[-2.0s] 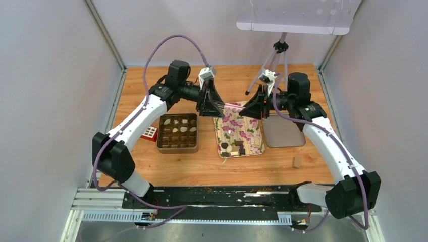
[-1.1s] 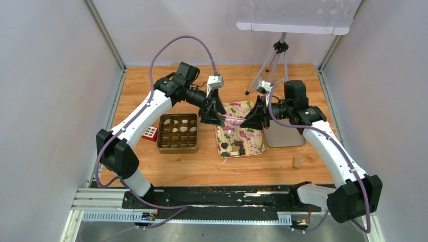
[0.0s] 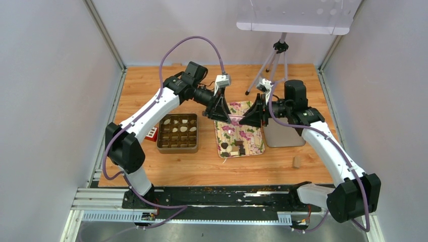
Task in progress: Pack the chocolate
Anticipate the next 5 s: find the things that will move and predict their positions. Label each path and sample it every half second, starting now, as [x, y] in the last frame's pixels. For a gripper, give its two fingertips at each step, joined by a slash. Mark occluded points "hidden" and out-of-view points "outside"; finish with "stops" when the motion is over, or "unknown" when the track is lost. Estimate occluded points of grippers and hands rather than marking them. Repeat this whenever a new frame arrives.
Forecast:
pink tongs with black end: [237, 118] [237, 118] [236, 118] [228, 126] [222, 135] [219, 139] [217, 141] [215, 143] [215, 143] [217, 138] [220, 127]
robot's left gripper: [232, 117]/[231, 122] [230, 118]/[229, 123] [227, 121]/[226, 124] [217, 126]/[217, 132] [216, 139]/[217, 146] [215, 139]/[217, 147] [213, 143]/[214, 149] [210, 145]/[211, 151] [212, 143]/[212, 150] [211, 147]/[211, 150] [213, 143]/[214, 145]
robot's right gripper: [239, 122]/[239, 119] [239, 121]/[239, 118] [240, 127]/[242, 118] [264, 122]/[270, 113] [264, 124]/[270, 115] [263, 126]/[270, 118] [263, 126]/[270, 118] [264, 130]/[270, 121] [264, 133]/[270, 123] [264, 133]/[269, 123] [262, 138]/[268, 129]

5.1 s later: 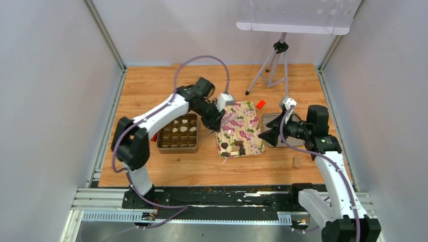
pink tongs with black end: [221, 124] [232, 79] [231, 76] [239, 89] [243, 119] [243, 120] [243, 117] [239, 108] [240, 105] [244, 111] [242, 112]
robot's left gripper: [219, 129]/[220, 131] [236, 83]/[237, 84] [237, 82]/[237, 84] [220, 83]/[225, 95] [224, 101]/[222, 121] [231, 109]/[231, 122] [232, 115]/[232, 119] [229, 107]/[229, 109] [229, 103]/[229, 104] [229, 109]/[228, 110] [228, 108]/[227, 110]
robot's right gripper: [258, 135]/[264, 126] [233, 102]/[240, 91] [222, 98]/[224, 94] [237, 108]/[238, 105] [255, 133]/[256, 129] [255, 131]/[256, 128] [253, 132]/[254, 125] [240, 120]/[243, 108] [239, 114]/[241, 104] [246, 107]/[247, 97] [245, 115]/[245, 108]

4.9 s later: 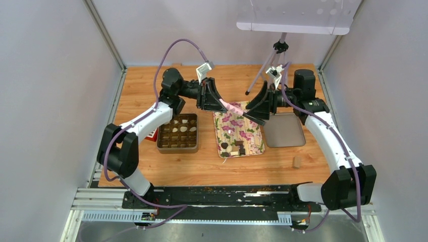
pink tongs with black end: [242, 112] [242, 111] [242, 107] [243, 107] [248, 118] [250, 130] [248, 140] [245, 145] [244, 145] [242, 142] [219, 128]
robot's left gripper: [228, 108]/[227, 110] [228, 107]/[227, 109] [229, 103]/[229, 104] [231, 102]/[230, 104] [218, 101]/[223, 107] [175, 110]/[191, 117] [158, 112]/[176, 115] [156, 112]/[174, 114] [156, 112]/[174, 114] [156, 113]/[174, 114] [141, 112]/[160, 111]
robot's right gripper: [245, 114]/[245, 107] [247, 107]/[247, 101] [246, 110]/[245, 103] [245, 108]/[245, 106] [250, 119]/[251, 117] [257, 137]/[259, 132] [254, 145]/[254, 140] [251, 148]/[250, 143] [251, 150]/[250, 144] [250, 146]/[249, 142] [228, 129]/[228, 125]

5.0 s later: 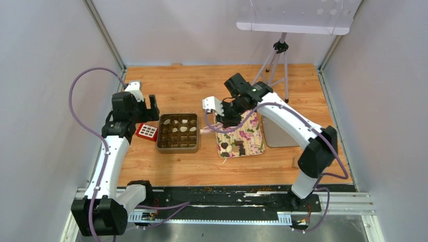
pink tongs with black end: [217, 127] [181, 120] [175, 123] [183, 121] [216, 129] [238, 144] [235, 141] [232, 139] [214, 128] [203, 129] [203, 127]
white chocolate piece: [225, 145] [225, 145] [225, 145] [225, 145] [225, 145] [225, 145] [225, 145] [222, 145] [201, 133] [192, 134] [193, 136]
robot's left gripper: [139, 112]/[158, 110] [128, 116]/[147, 112] [131, 116]/[150, 111] [135, 115]/[153, 111] [141, 116]/[157, 111] stops
robot's right gripper: [224, 127]/[224, 124] [188, 121]/[188, 118] [182, 123]/[182, 119] [183, 122]/[183, 119] [228, 129]/[228, 125] [247, 146]/[246, 140] [246, 145]/[244, 139] [244, 142]/[242, 137] [224, 127]/[223, 122] [210, 129]/[209, 124] [210, 127]/[209, 123]

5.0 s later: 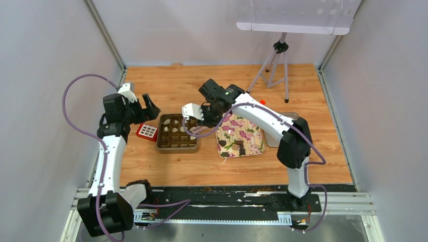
pink tongs with black end: [203, 126] [232, 135] [235, 140] [238, 143] [238, 143] [238, 143] [237, 139] stops
dark round chocolate piece: [229, 149] [223, 144] [222, 141] [221, 139] [221, 139] [221, 139] [221, 139] [221, 139] [220, 134] stops
robot's right gripper: [210, 127]/[210, 123] [235, 133]/[235, 127] [236, 138]/[236, 130] [237, 139]/[237, 131] [252, 139]/[248, 127] [250, 144]/[245, 134] [250, 134]/[249, 130] [248, 135]/[248, 131] [247, 140]/[250, 132] [249, 140]/[251, 133] [249, 137]/[250, 134]

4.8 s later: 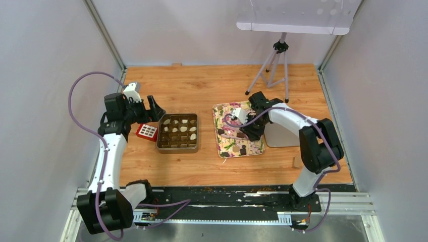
pink tongs with black end: [237, 136] [237, 136] [237, 136] [238, 137] [240, 134] [241, 131] [241, 129] [241, 127] [239, 123] [243, 127] [245, 130]
robot's left gripper: [149, 113]/[164, 111] [149, 112]/[164, 111] [149, 113]/[165, 112] [152, 113]/[167, 111] [166, 110]/[180, 115] [215, 121]/[214, 141] [227, 124]/[225, 134] [230, 128]/[230, 131] [233, 124]/[232, 127] [222, 117]/[223, 136] [189, 112]/[197, 129]
robot's right gripper: [251, 141]/[252, 136] [248, 142]/[250, 133] [248, 142]/[249, 137] [250, 140]/[251, 136] [251, 136]/[252, 133] [250, 130]/[250, 127] [249, 131]/[249, 127] [244, 137]/[245, 123] [237, 134]/[238, 125] [243, 133]/[243, 128] [251, 141]/[252, 135]

